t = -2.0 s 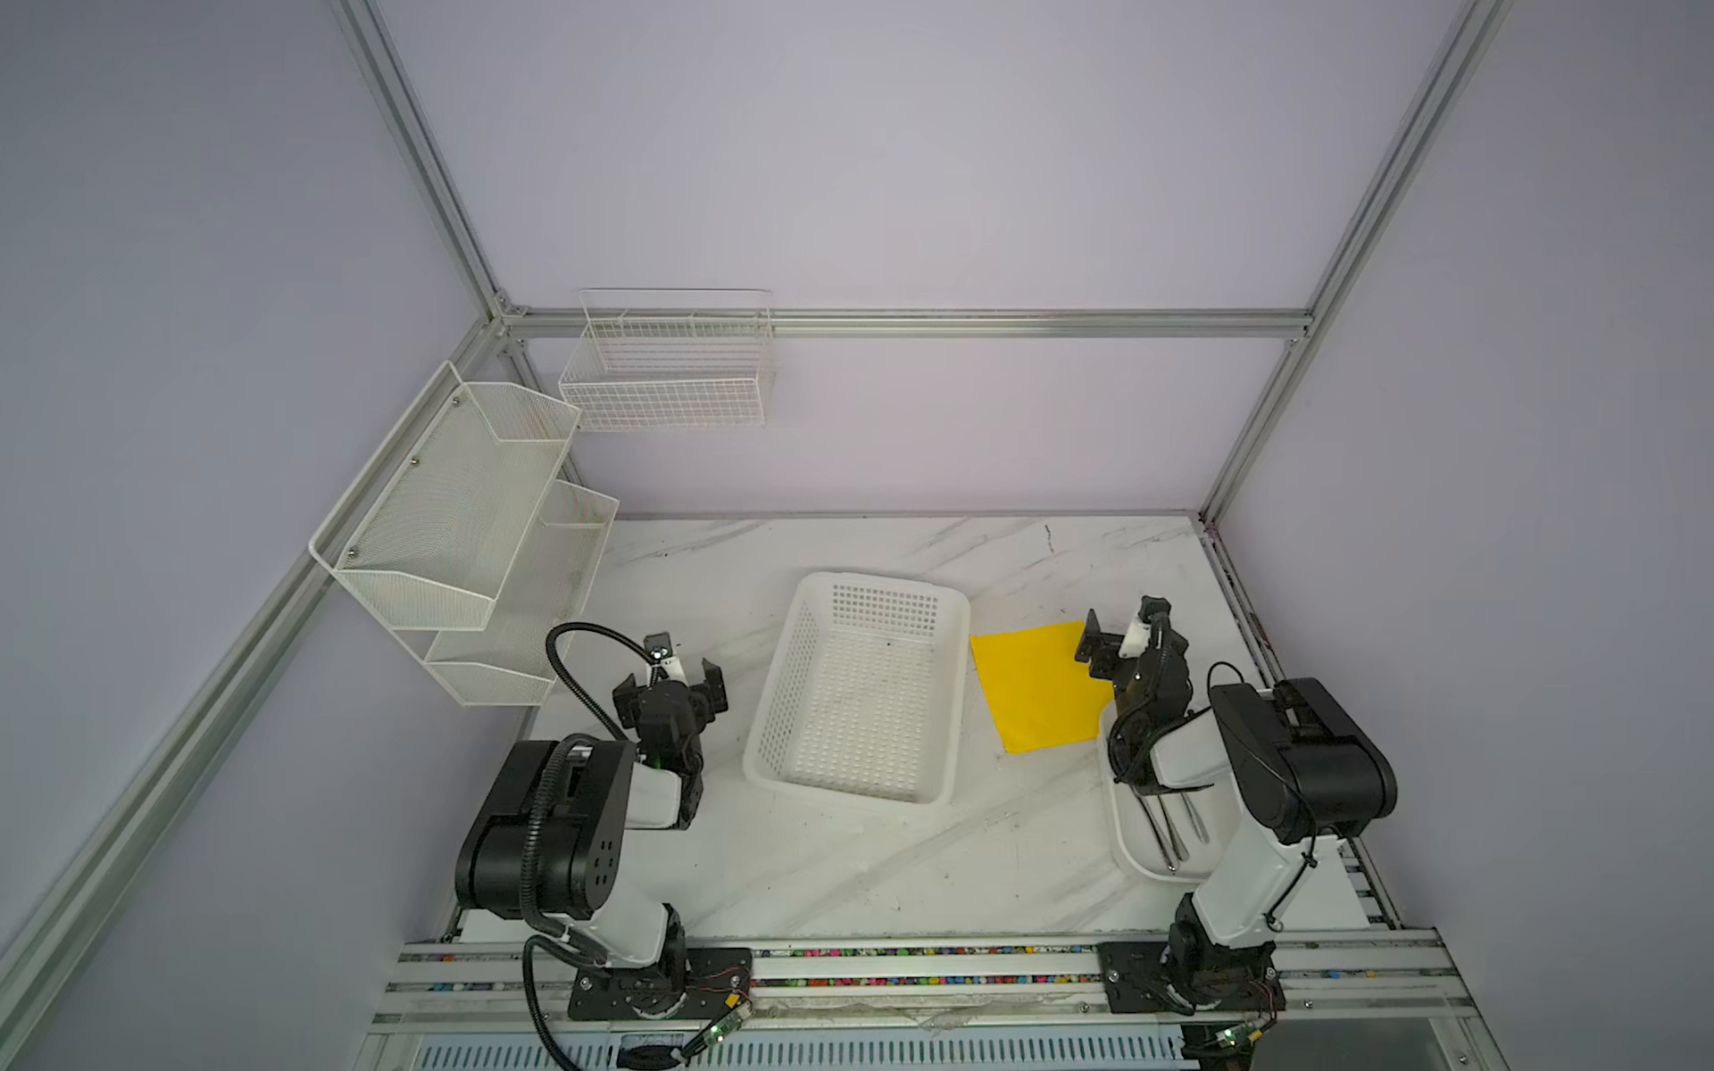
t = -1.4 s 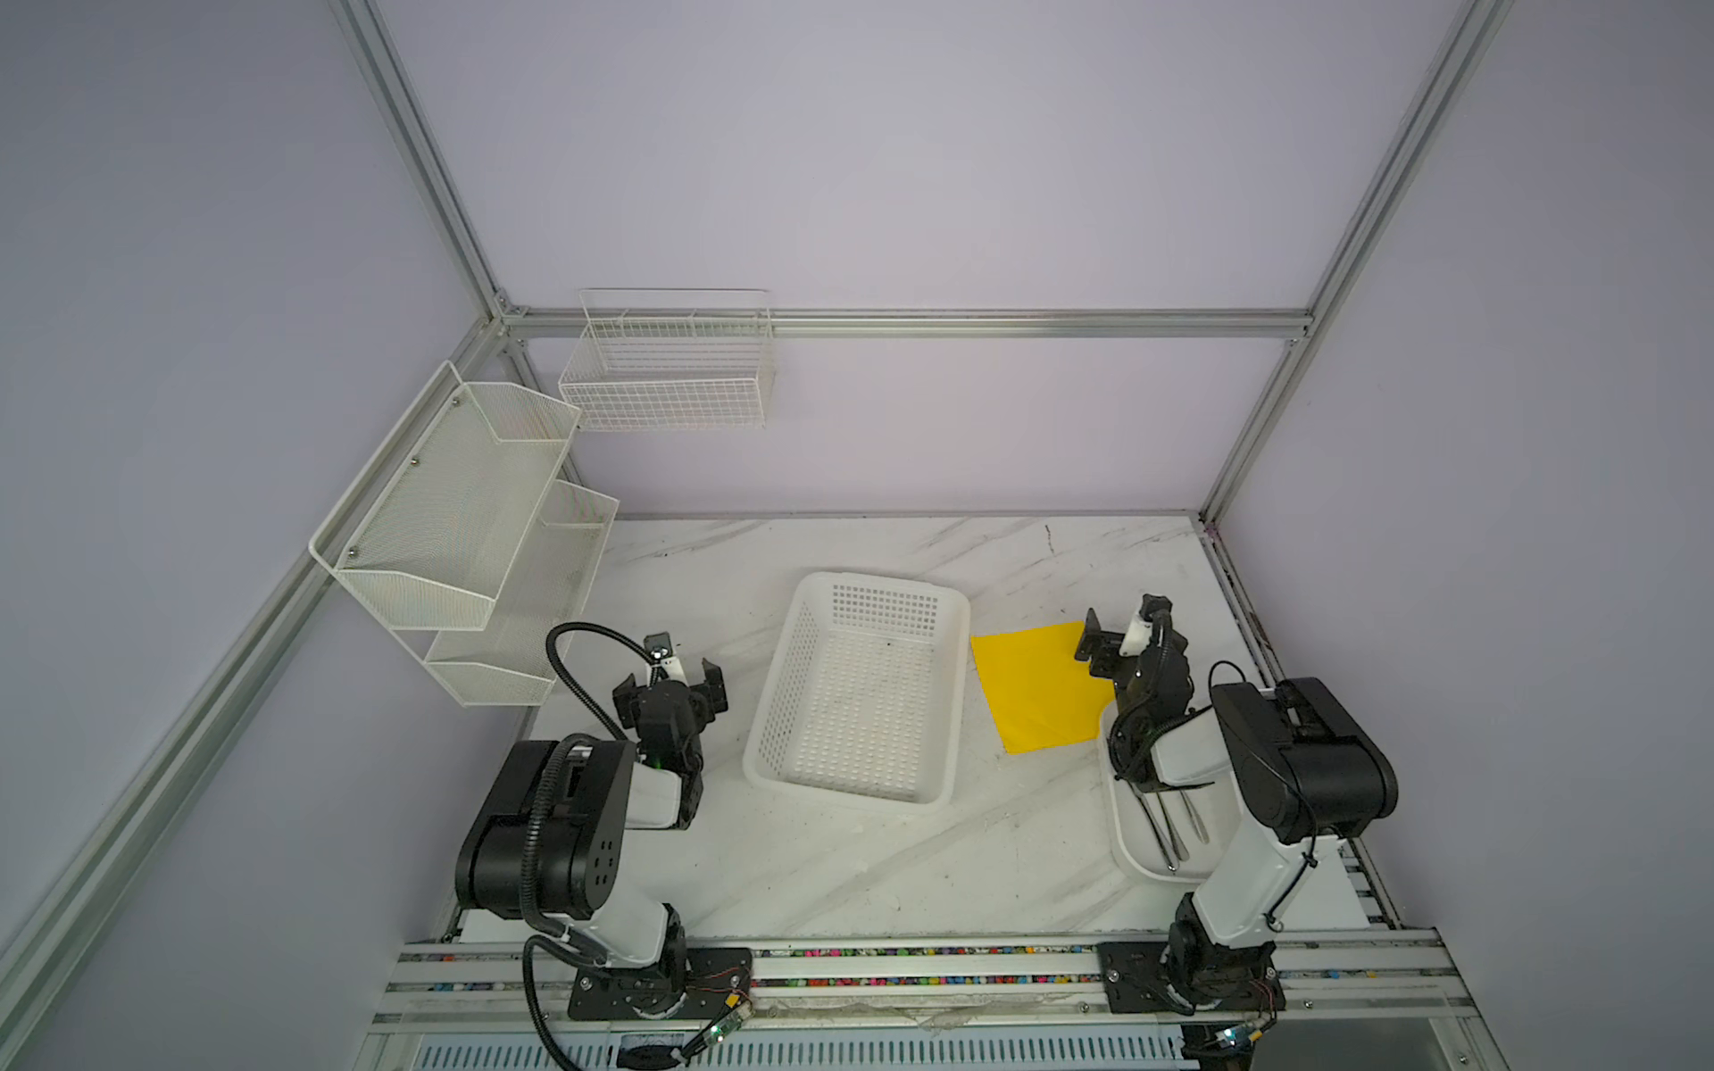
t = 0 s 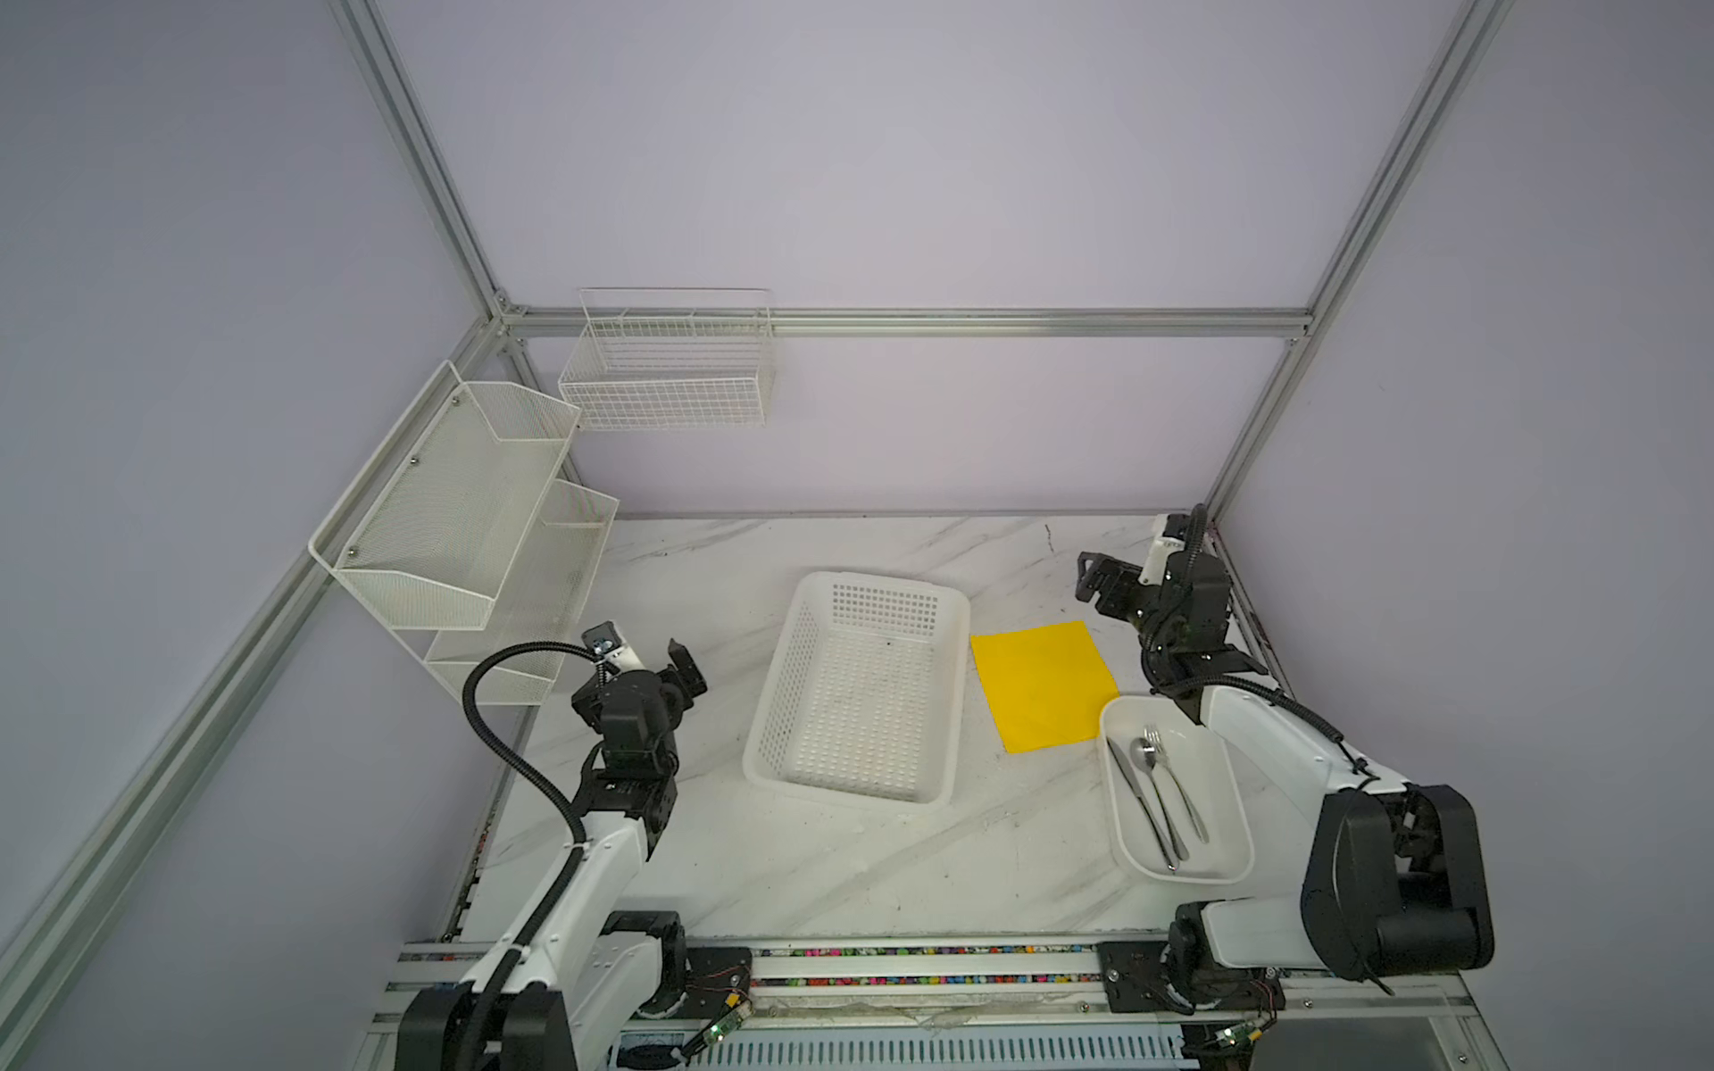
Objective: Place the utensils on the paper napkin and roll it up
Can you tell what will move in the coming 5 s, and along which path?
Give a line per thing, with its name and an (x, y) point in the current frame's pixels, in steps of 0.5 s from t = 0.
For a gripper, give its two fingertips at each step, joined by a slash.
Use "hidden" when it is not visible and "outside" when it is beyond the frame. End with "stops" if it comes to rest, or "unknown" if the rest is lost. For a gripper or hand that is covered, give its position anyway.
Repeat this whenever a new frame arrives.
white perforated basket: (862, 685) (862, 685) (861, 685) (855, 683) (826, 629) (802, 601) (781, 582) stops
robot's left gripper: (605, 673)/(674, 643) (662, 684)/(725, 662) (712, 704)/(764, 687) (726, 718)/(776, 701) (703, 699)/(761, 683) (701, 708)/(759, 691) (703, 707)/(761, 690) (735, 713)/(785, 700) (803, 712)/(858, 713) (799, 702)/(857, 700) (787, 704)/(846, 696)
robot's right gripper: (1082, 556)/(1138, 574) (1004, 623)/(1038, 636) (958, 660)/(985, 678) (926, 685)/(944, 695) (912, 633)/(918, 638) (857, 572)/(863, 576) (840, 572)/(858, 584) (942, 567)/(971, 582) (1016, 646)/(1045, 660) (1006, 672)/(1035, 682) (991, 673)/(1019, 678)

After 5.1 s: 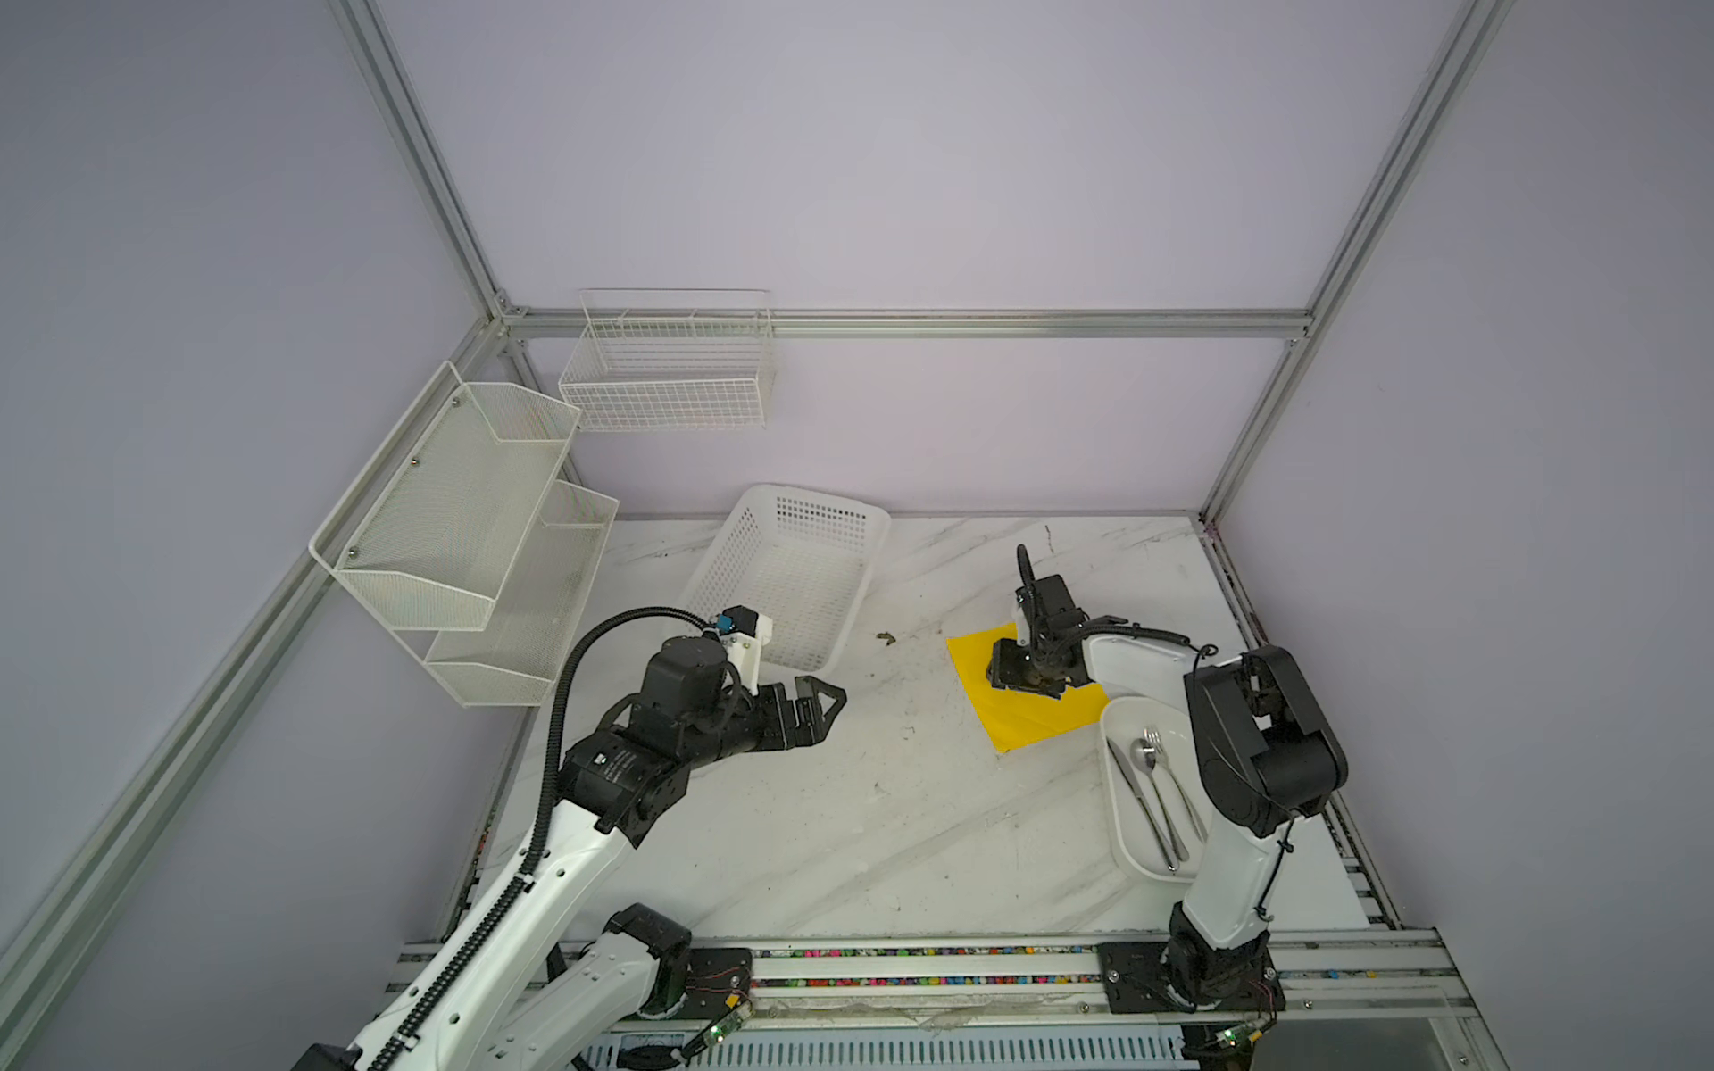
white perforated basket: (785, 578) (785, 578) (785, 578) (783, 578) (779, 576) (777, 575) (767, 573) (756, 571) stops
yellow paper napkin: (1028, 683) (1004, 693) (958, 740) (935, 774) (935, 774) (935, 774) (935, 774) (935, 774) (935, 774) (926, 767) (914, 759)
small white tray: (1176, 787) (1176, 787) (1176, 787) (1176, 787) (1174, 786) (1165, 775) (1140, 743) (1116, 710) (1101, 691) stops
metal fork: (1181, 790) (1181, 790) hidden (1181, 790) (1180, 789) (1174, 778) (1150, 745) (1126, 713) (1111, 693) stops
metal spoon: (1160, 793) (1160, 793) (1160, 793) (1160, 793) (1159, 791) (1152, 781) (1129, 750) (1106, 720) (1093, 702) stops
metal knife: (1141, 801) (1141, 801) (1141, 801) (1141, 801) (1140, 799) (1134, 789) (1112, 760) (1090, 730) (1077, 712) stops
robot's left gripper: (785, 704)/(844, 696) (779, 708)/(836, 701) (780, 722)/(837, 715) (813, 730)/(869, 723) (856, 762)/(914, 768) (863, 678)/(926, 685) (824, 639)/(883, 634) (888, 660)/(940, 663) (911, 735)/(958, 738) (889, 753)/(936, 755) (869, 741)/(916, 740)
robot's right gripper: (986, 674)/(1015, 679) (960, 689)/(989, 690) (904, 760)/(932, 756) (1014, 661)/(1047, 672) (1091, 696)/(1134, 717) (1061, 693)/(1094, 702) (1015, 654)/(1040, 658) (1055, 634)/(1084, 643) (1095, 662)/(1125, 675) stops

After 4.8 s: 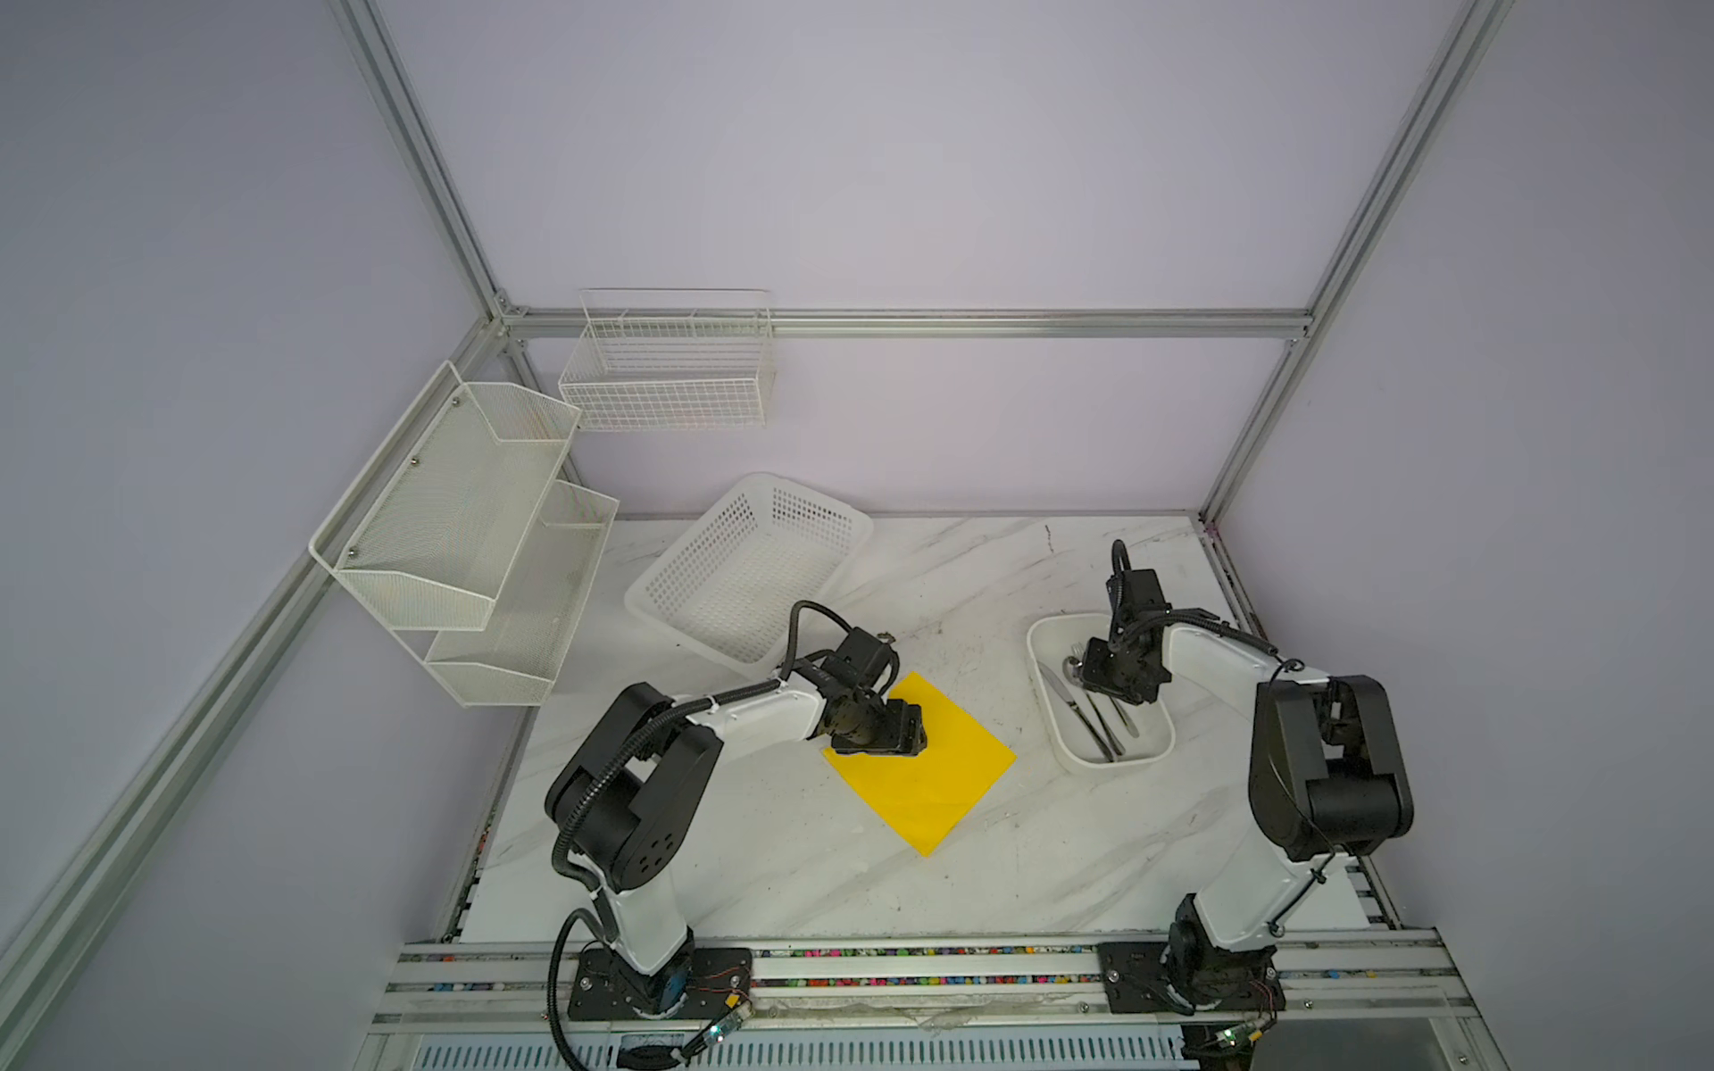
metal fork: (1111, 693) (1114, 693) (1109, 691) (1109, 692) (1102, 695) (1051, 704) (1000, 713) (952, 723) (918, 740) (894, 744) (893, 744)
robot's left gripper: (877, 744)/(924, 744) (864, 738)/(913, 738) (863, 714)/(912, 715) (862, 714)/(912, 715) (858, 708)/(909, 710) (844, 731)/(895, 733) (840, 766)/(887, 765) (857, 774)/(901, 770) (797, 729)/(849, 716) (742, 736)/(801, 719) (733, 737)/(793, 718)
robot's right gripper: (1090, 680)/(1114, 688) (1096, 677)/(1113, 681) (1099, 681)/(1109, 682) (1100, 687)/(1108, 689) (1113, 685)/(1117, 686) (1071, 640)/(1075, 641) (953, 695)/(957, 695) (949, 709)/(953, 709) (910, 731)/(914, 730) (880, 732)/(884, 731) (884, 736)/(888, 736)

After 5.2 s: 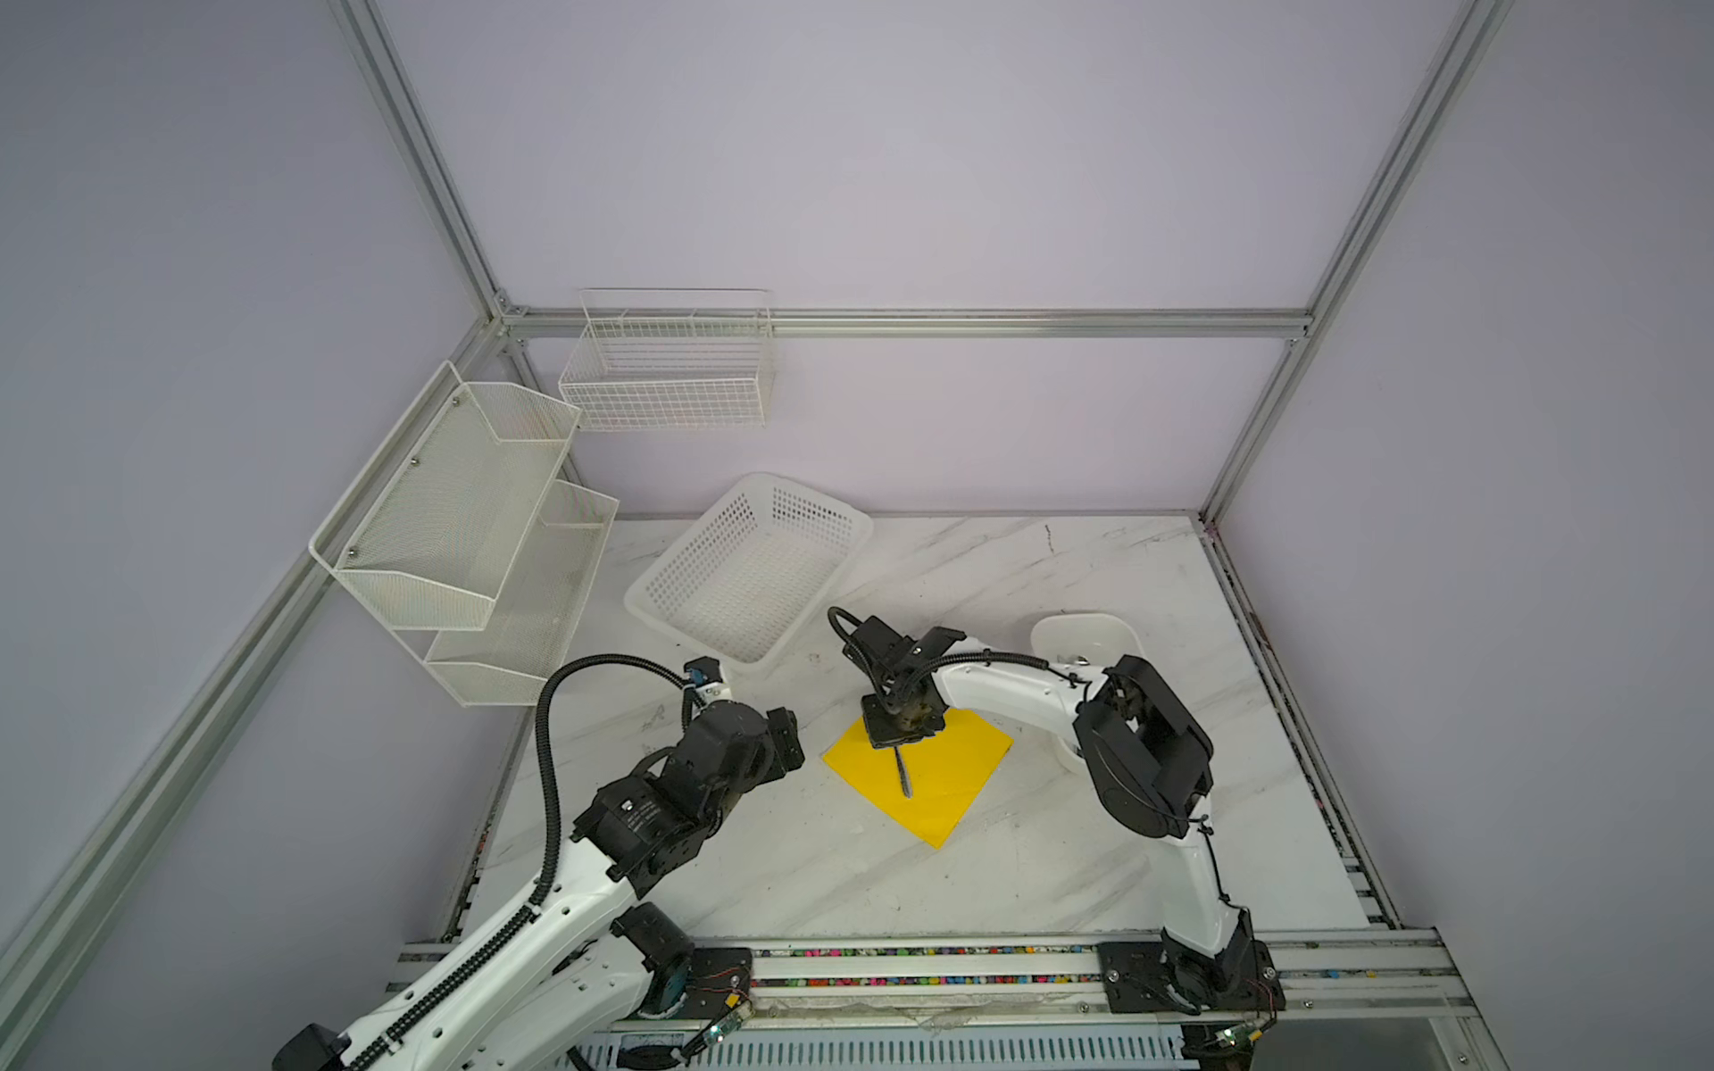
metal spoon: (1085, 704) (1085, 704) hidden hidden (1085, 704) (1087, 704) (1090, 704) (1092, 704) (1090, 701) (1093, 692) (1103, 664)
robot's left gripper: (733, 737)/(793, 718) (733, 737)/(794, 718) (734, 740)/(794, 722) (738, 734)/(807, 719) (815, 722)/(876, 721) (905, 725)/(964, 736) (936, 724)/(994, 738) (933, 721)/(992, 735) stops
robot's right gripper: (888, 736)/(892, 735) (885, 733)/(891, 732) (885, 732)/(893, 731) (893, 711)/(910, 709) (1082, 655)/(1100, 661) (1088, 695)/(1101, 698) (1084, 700)/(1094, 702) (1086, 707)/(1096, 709) (1086, 704)/(1092, 705) (1096, 698)/(1099, 699) (1111, 660)/(1114, 661)

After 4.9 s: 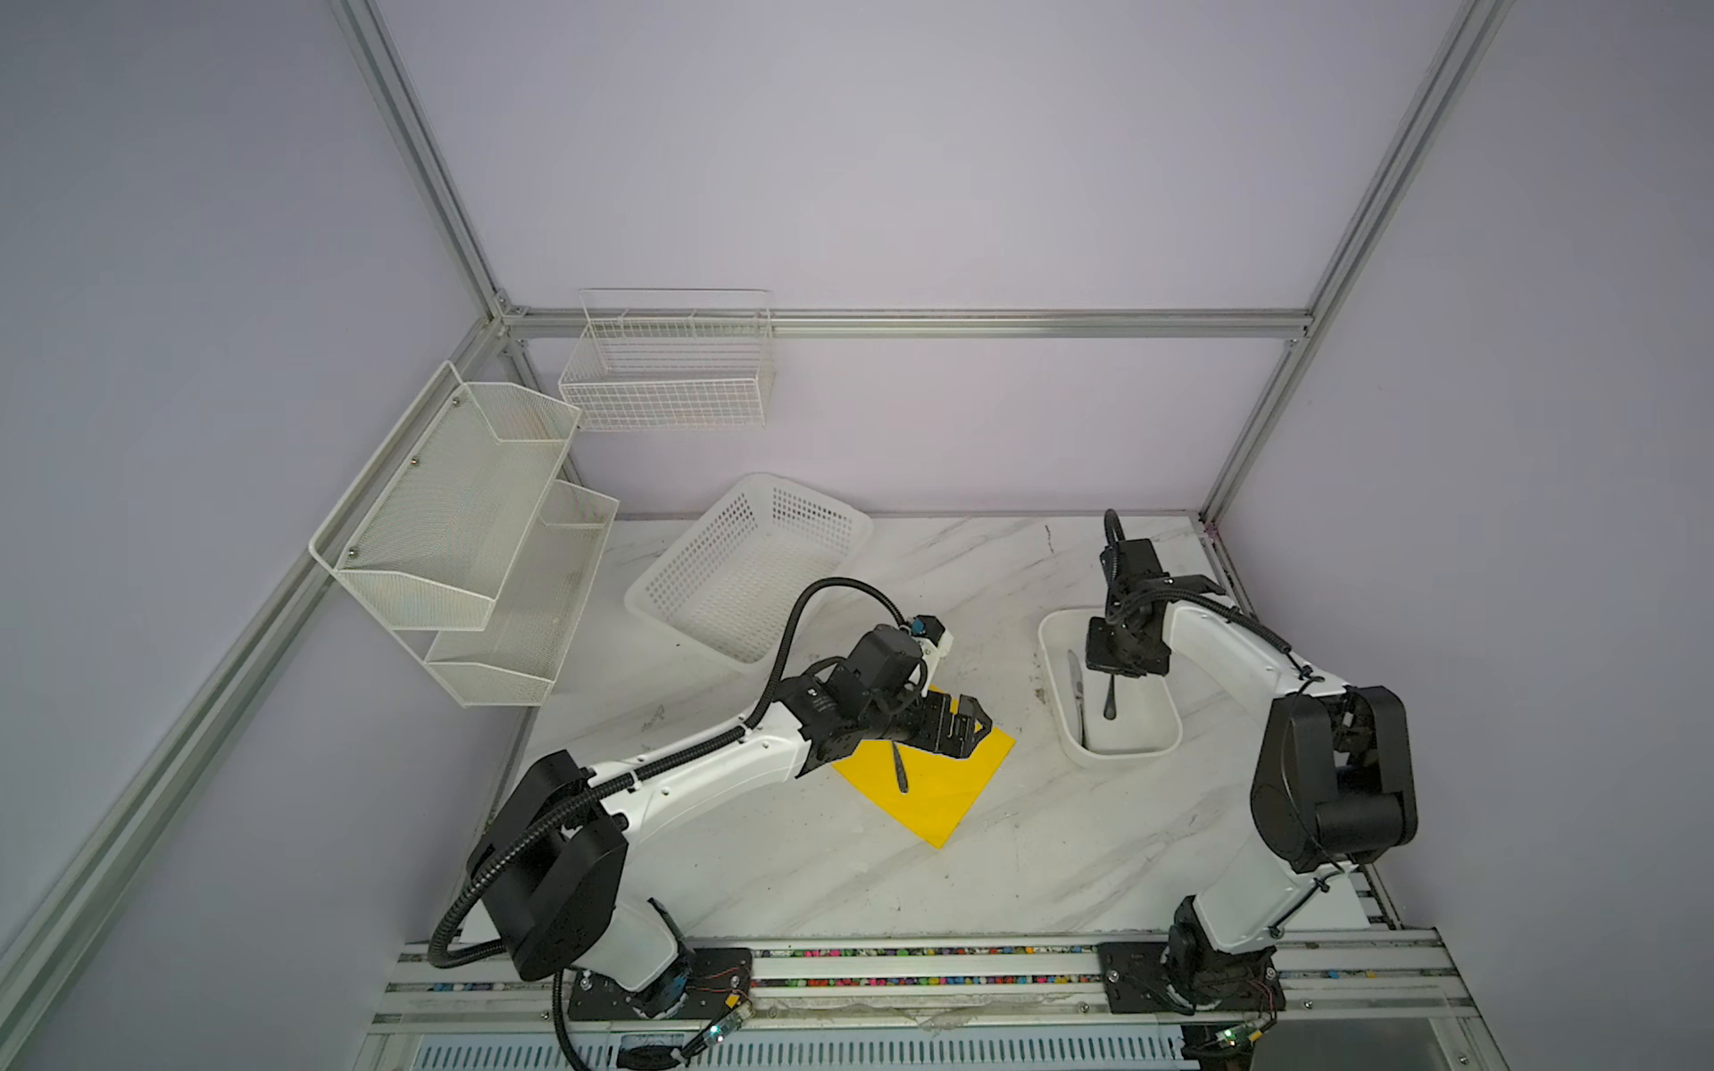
metal spoon: (1111, 664) (1053, 664) (948, 712) (917, 738) stops
robot's left gripper: (930, 712)/(990, 726) (905, 688)/(968, 700) (841, 704)/(907, 704) (806, 708)/(872, 704) (806, 708)/(872, 704) (807, 714)/(873, 711) (810, 717)/(876, 714) (811, 716)/(877, 713) (812, 717)/(877, 714) (814, 721)/(880, 718) (849, 729)/(911, 734)
robot's right gripper: (1112, 663)/(1115, 664) (1049, 663)/(1053, 663) (945, 711)/(948, 710) (913, 739)/(917, 739) (904, 731)/(908, 731) (905, 734)/(910, 734) (905, 734)/(911, 734) (908, 734)/(913, 734) (907, 735)/(915, 734) (909, 735)/(917, 735) (963, 676)/(974, 678)

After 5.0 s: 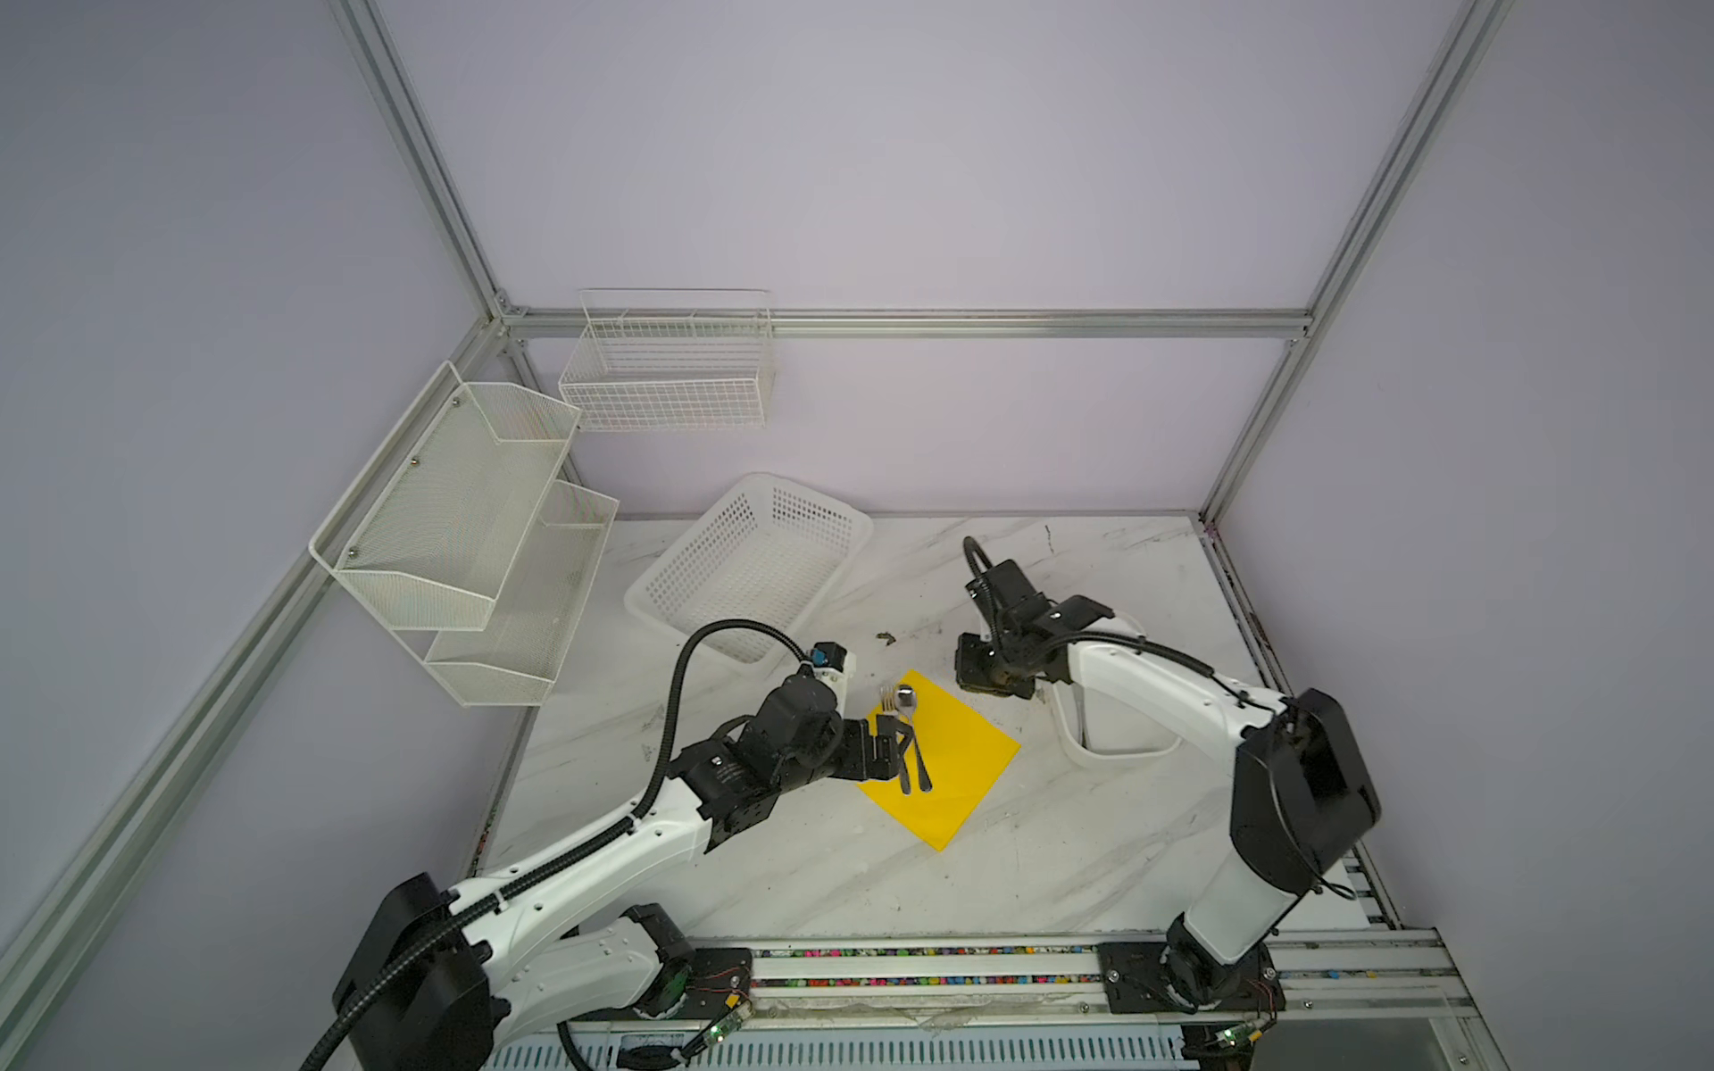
robot's left gripper: (849, 729)/(911, 734) (925, 735)/(983, 749) (932, 737)/(989, 750) (928, 740)/(986, 754) (929, 740)/(986, 754) (928, 740)/(986, 754) (928, 737)/(986, 751) (927, 734)/(986, 747) (926, 729)/(984, 743) (924, 717)/(983, 732) (914, 703)/(975, 719)
robot's right gripper: (962, 676)/(974, 678) (1090, 678)/(1103, 684) (1079, 688)/(1094, 694) (1077, 692)/(1090, 697) (1073, 687)/(1083, 691) (1068, 686)/(1073, 687) (1064, 691)/(1071, 692) (1067, 698)/(1072, 699) (1090, 683)/(1094, 684) (1088, 653)/(1092, 654) (1062, 645)/(1065, 646)

